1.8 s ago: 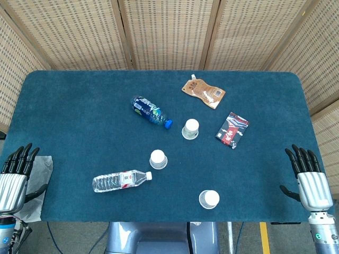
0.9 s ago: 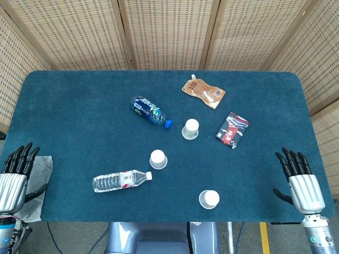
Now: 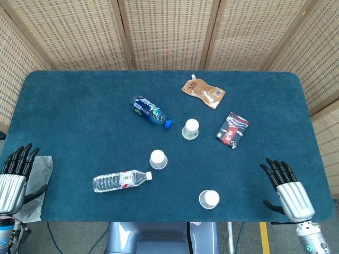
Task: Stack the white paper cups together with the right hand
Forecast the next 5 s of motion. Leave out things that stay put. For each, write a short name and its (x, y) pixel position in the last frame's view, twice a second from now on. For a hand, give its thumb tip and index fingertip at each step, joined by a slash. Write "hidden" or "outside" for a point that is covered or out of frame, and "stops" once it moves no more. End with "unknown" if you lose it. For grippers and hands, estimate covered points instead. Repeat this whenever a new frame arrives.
white paper cup: (209, 199) (209, 199) (209, 199) (209, 199) (209, 199) (210, 199) (211, 188) (214, 164) (207, 146) (206, 139) (204, 133)
left robot hand: (46, 186)/(38, 149) (48, 186)/(40, 149) (48, 185)/(40, 149) (49, 185)/(42, 149) (49, 186)/(42, 149) (49, 186)/(43, 149) (49, 186)/(43, 149) (51, 185)/(46, 149) (48, 184)/(42, 147) (46, 182)/(39, 145) (45, 181)/(37, 144)
right robot hand: (264, 202)/(261, 165) (247, 209)/(238, 177) (233, 211)/(221, 182) (224, 212)/(211, 185) (216, 211)/(203, 186) (213, 208)/(206, 190) (214, 198)/(208, 181) (216, 173)/(212, 156) (209, 153)/(205, 137) (207, 145)/(204, 129) (206, 138)/(202, 123)

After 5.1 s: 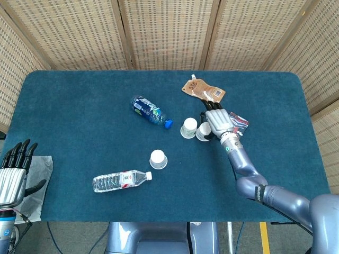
white paper cup: (158, 159) (158, 159) (158, 159) (158, 159) (158, 159) (158, 159) (158, 160) (159, 159) (170, 146) (194, 126) (206, 119)
right robot hand: (205, 137)/(202, 122) (207, 135)/(204, 117) (209, 135)/(203, 107) (201, 152)/(192, 124) (188, 166)/(177, 140) (174, 169)/(161, 146) (167, 168)/(156, 148) (166, 165)/(157, 149) (176, 152)/(170, 136) (199, 133)/(196, 116) (210, 126)/(208, 109)

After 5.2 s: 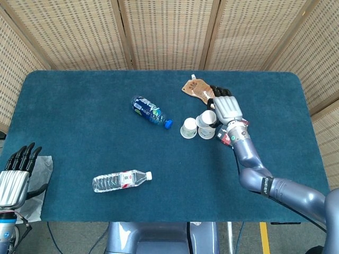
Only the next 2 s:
right robot hand: (210, 125)/(209, 109) (208, 126)/(206, 107) (215, 127)/(210, 99) (237, 145)/(234, 111) (257, 168)/(254, 131)

